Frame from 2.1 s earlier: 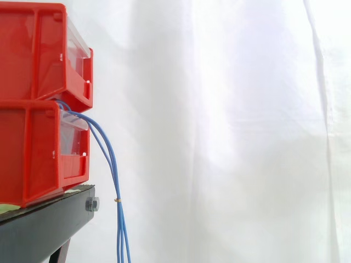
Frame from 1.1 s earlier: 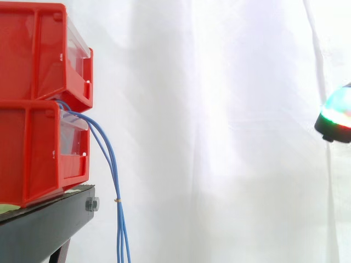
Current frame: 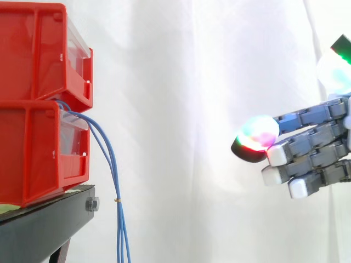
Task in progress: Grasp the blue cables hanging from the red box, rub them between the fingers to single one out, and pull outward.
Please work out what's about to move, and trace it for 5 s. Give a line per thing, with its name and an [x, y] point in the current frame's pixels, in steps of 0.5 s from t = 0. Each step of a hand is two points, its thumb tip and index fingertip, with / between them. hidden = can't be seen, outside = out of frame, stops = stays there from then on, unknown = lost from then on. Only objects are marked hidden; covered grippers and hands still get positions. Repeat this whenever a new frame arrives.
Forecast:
blue cable: [114, 173] [114, 173] [114, 173] [112, 173] [108, 173] [109, 173] [116, 173] [124, 173] [138, 168] [155, 156] [163, 148]
blue cable: [116, 170] [116, 170] [116, 170] [115, 170] [112, 170] [114, 170] [121, 168] [128, 168] [142, 166] [158, 156] [165, 148]
blue cable: [115, 170] [115, 170] [115, 170] [114, 170] [111, 170] [113, 170] [120, 169] [127, 169] [140, 167] [155, 156] [162, 147]
small tan cable tie: [118, 201] [118, 201] [118, 201] [116, 201] [110, 203] [113, 201] [121, 191] [132, 187] [146, 179] [160, 161] [165, 151]
five-fingered robot hand with glowing fingertips: [327, 69]/[250, 136] [256, 129]/[190, 187] [201, 165]/[139, 219] [182, 196]/[119, 244] [167, 227]/[100, 262] [159, 238]/[104, 262] [161, 231]/[106, 259] [170, 199]/[114, 235] [172, 190]/[135, 221] [177, 161]/[148, 188] [184, 138]/[154, 171]

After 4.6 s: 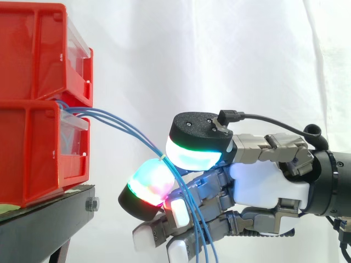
blue cable: [159, 153] [164, 147] [173, 133] [179, 126] [183, 121] [186, 118] [189, 119] [192, 119] [190, 119] [192, 119] [191, 116]
blue cable: [161, 154] [166, 147] [175, 133] [182, 125] [187, 119] [195, 120] [204, 124] [207, 126] [199, 124] [195, 119] [191, 115]
blue cable: [158, 153] [163, 145] [170, 130] [176, 122] [181, 117] [184, 115] [187, 116] [187, 115] [183, 113] [184, 112] [186, 112]
small tan cable tie: [162, 157] [166, 150] [174, 134] [180, 125] [186, 120] [191, 119] [195, 119] [197, 120] [199, 128] [205, 141] [207, 141]
five-fingered robot hand with glowing fingertips: [178, 154]/[150, 180] [186, 134]/[155, 169] [190, 129]/[165, 151] [196, 124]/[170, 141] [204, 118]/[174, 135] [208, 109]/[176, 133] [206, 101]/[178, 132] [200, 104]/[180, 132] [201, 113]/[180, 132] [209, 123]/[177, 129] [203, 95]/[177, 129]

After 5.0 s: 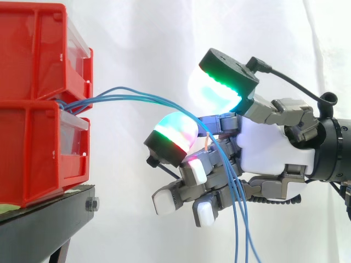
blue cable: [191, 116] [189, 115] [191, 116] [192, 114] [192, 115] [192, 116] [193, 119] [208, 129] [236, 122] [254, 116] [251, 116]
blue cable: [191, 115] [188, 112] [176, 122] [132, 146] [127, 154] [131, 157] [139, 157] [143, 155] [158, 149] [165, 147] [154, 151]
blue cable: [186, 112] [185, 111] [172, 123] [108, 159] [101, 168] [109, 169] [115, 168] [113, 167] [110, 166] stops
small tan cable tie: [207, 141] [209, 140] [206, 150] hidden hidden hidden hidden hidden hidden hidden hidden
five-fingered robot hand with glowing fingertips: [203, 95]/[177, 129] [198, 102]/[179, 128] [203, 114]/[177, 128] [205, 108]/[175, 126] [201, 104]/[176, 127] [196, 100]/[178, 130] [195, 106]/[183, 133] [210, 118]/[199, 143] [250, 112]/[238, 136] [278, 106]/[266, 129] [279, 105]/[267, 128]

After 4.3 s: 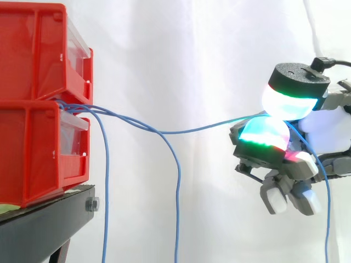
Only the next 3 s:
blue cable: [169, 145] [159, 150] [148, 154] [140, 157] stops

